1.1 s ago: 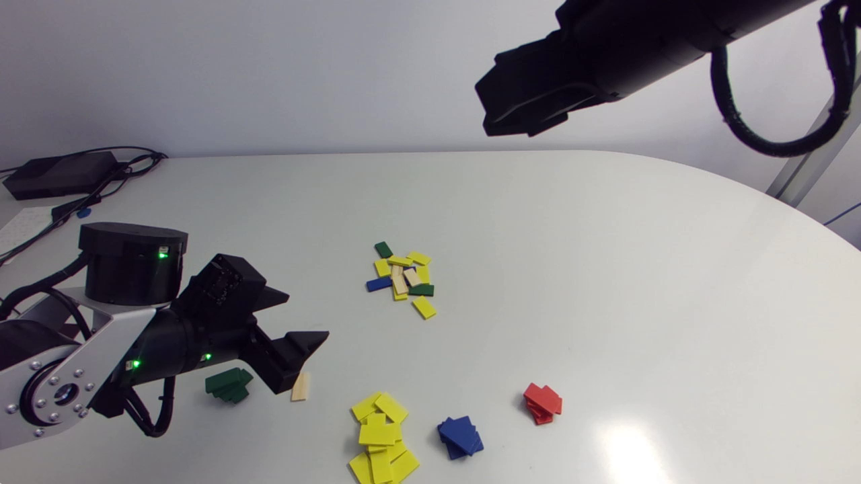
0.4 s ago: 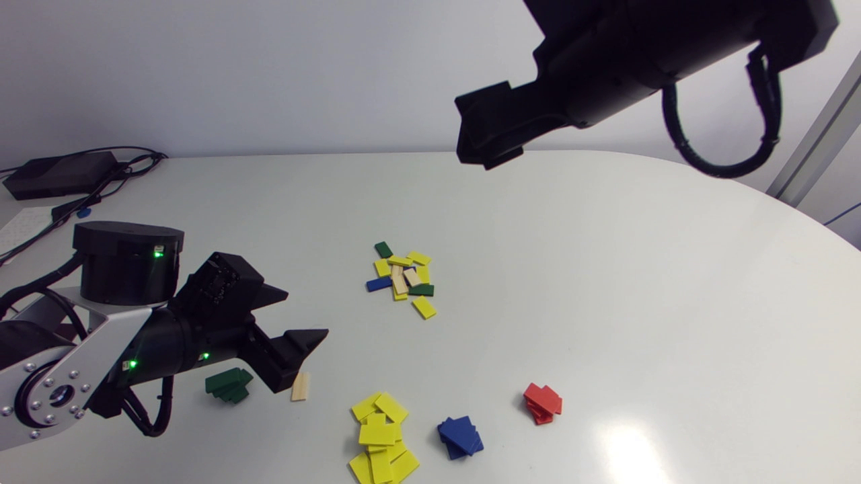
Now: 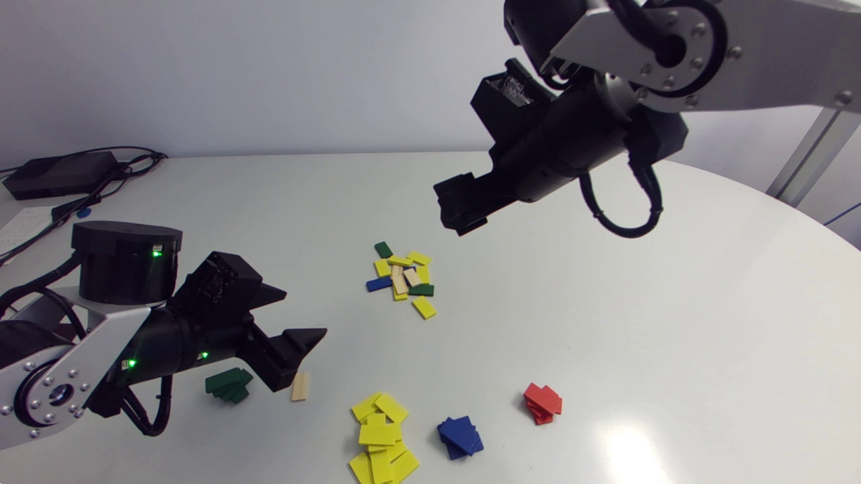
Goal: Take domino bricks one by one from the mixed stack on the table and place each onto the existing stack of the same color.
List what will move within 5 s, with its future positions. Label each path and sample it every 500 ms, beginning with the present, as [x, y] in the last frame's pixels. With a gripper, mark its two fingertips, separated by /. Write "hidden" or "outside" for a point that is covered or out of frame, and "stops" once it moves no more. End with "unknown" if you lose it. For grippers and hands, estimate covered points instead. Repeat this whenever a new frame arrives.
robot's right gripper: [441, 229]/[496, 202] [427, 274]/[473, 250] [422, 314]/[462, 290] [408, 309]/[447, 285] [408, 311]/[445, 288] [408, 319]/[444, 296] [411, 320]/[442, 300] [416, 321]/[439, 307] [421, 320]/[432, 313] [430, 317]/[438, 311] [425, 332]/[433, 323]

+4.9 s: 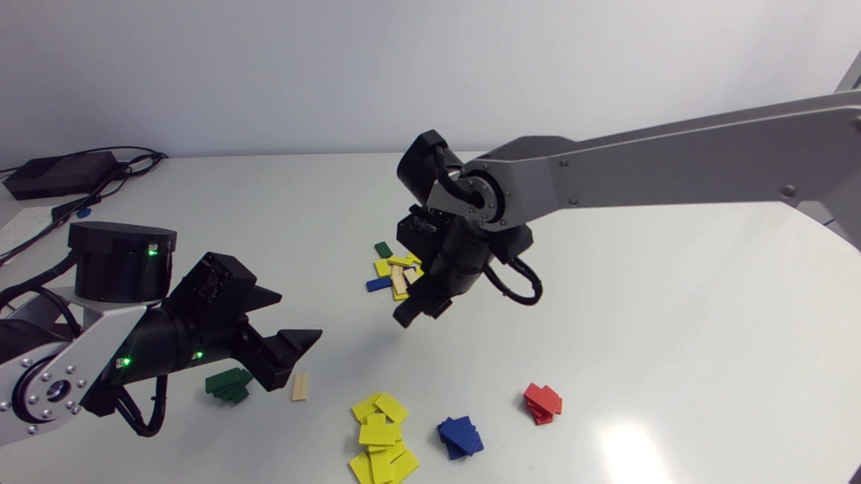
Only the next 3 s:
robot's right gripper: [426, 315]/[434, 307] [416, 395]/[422, 383] [392, 429]/[398, 415] [377, 443]/[383, 429] stops

